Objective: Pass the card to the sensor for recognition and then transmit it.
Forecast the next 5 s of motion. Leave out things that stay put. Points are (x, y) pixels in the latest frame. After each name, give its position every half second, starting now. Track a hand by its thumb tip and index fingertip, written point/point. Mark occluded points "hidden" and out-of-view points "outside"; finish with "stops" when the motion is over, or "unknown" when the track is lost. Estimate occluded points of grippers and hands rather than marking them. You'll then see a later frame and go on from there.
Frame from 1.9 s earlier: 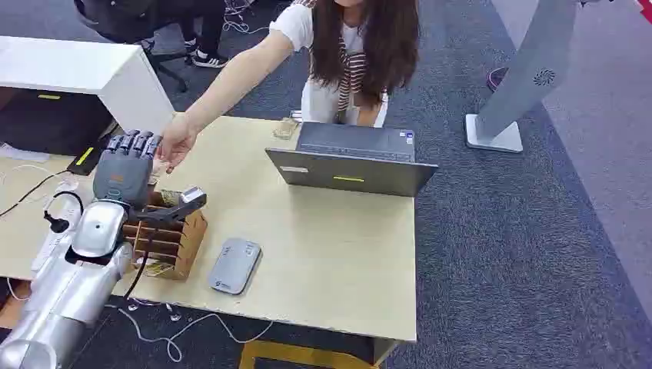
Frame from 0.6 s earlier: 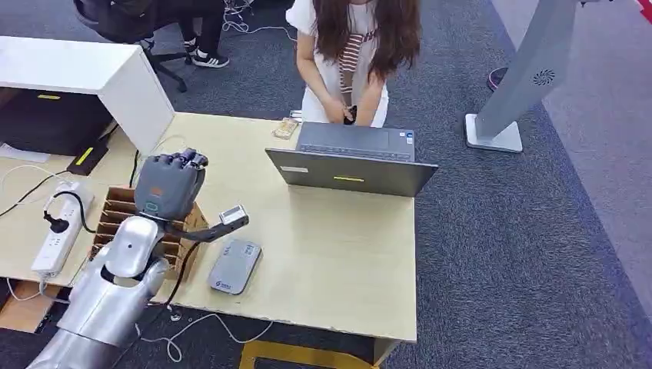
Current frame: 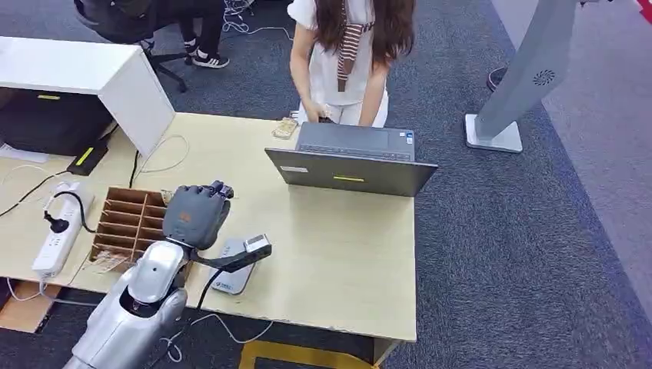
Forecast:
pale pink card: (226, 197) (226, 224) (232, 246) (236, 252) (236, 250) (215, 210) (189, 161) (170, 123) (173, 124) (209, 120) (271, 120)
black phone: (326, 119) (338, 110) (342, 106) (341, 106) (342, 106) hidden hidden hidden hidden hidden hidden
five-fingered robot hand: (224, 201)/(231, 193) (224, 226)/(231, 218) (230, 247)/(237, 238) (234, 253)/(241, 245) (233, 251)/(239, 242) (212, 212)/(217, 203) (186, 165)/(191, 154) (166, 127)/(170, 116) (168, 129)/(172, 118) (170, 144)/(173, 94) (188, 171)/(189, 115)
human hand on the left: (325, 114)/(318, 123) (337, 108)/(331, 118) (347, 106)/(343, 117) (349, 101)/(347, 110) (349, 106)/(346, 115) (341, 101)/(339, 109) (330, 92)/(331, 101) (301, 90)/(303, 99) (199, 117)/(197, 124) (208, 116)/(201, 123) (268, 118)/(262, 126)

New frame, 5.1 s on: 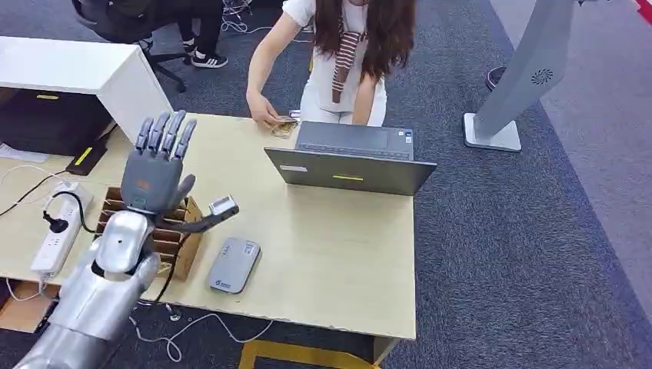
five-fingered robot hand: (193, 177)/(193, 121) (203, 255)/(207, 201) (193, 287)/(200, 230) (176, 288)/(179, 229) (156, 282)/(151, 222) (157, 281)/(152, 222) (158, 279)/(153, 221) (159, 277)/(154, 219) (159, 281)/(155, 227) (157, 273)/(158, 241) (156, 265)/(161, 256)

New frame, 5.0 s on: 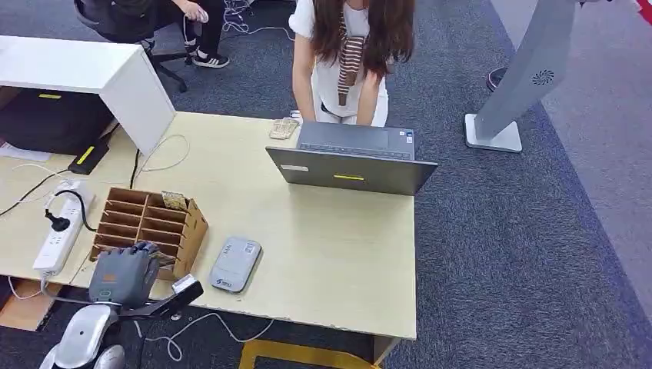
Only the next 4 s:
yellow patterned card: (158, 260) (159, 257) (159, 234) (141, 173) (117, 134) (121, 133) (169, 128) (278, 121) (279, 127)
five-fingered robot hand: (156, 265)/(161, 256) (156, 262)/(161, 253) (154, 239)/(159, 227) (133, 178)/(137, 167) (110, 140)/(114, 125) (113, 139)/(117, 125) (132, 162)/(121, 116) (145, 196)/(125, 138) outside
human hand on the left: outside outside outside (223, 86)/(223, 103) (146, 111)/(129, 126) (128, 123)/(125, 135) (164, 121)/(164, 127) (272, 117)/(270, 124) (291, 110)/(288, 118)
background person's hand: (206, 14)/(204, 21) (198, 29)/(196, 36) (194, 36)/(191, 42) stops

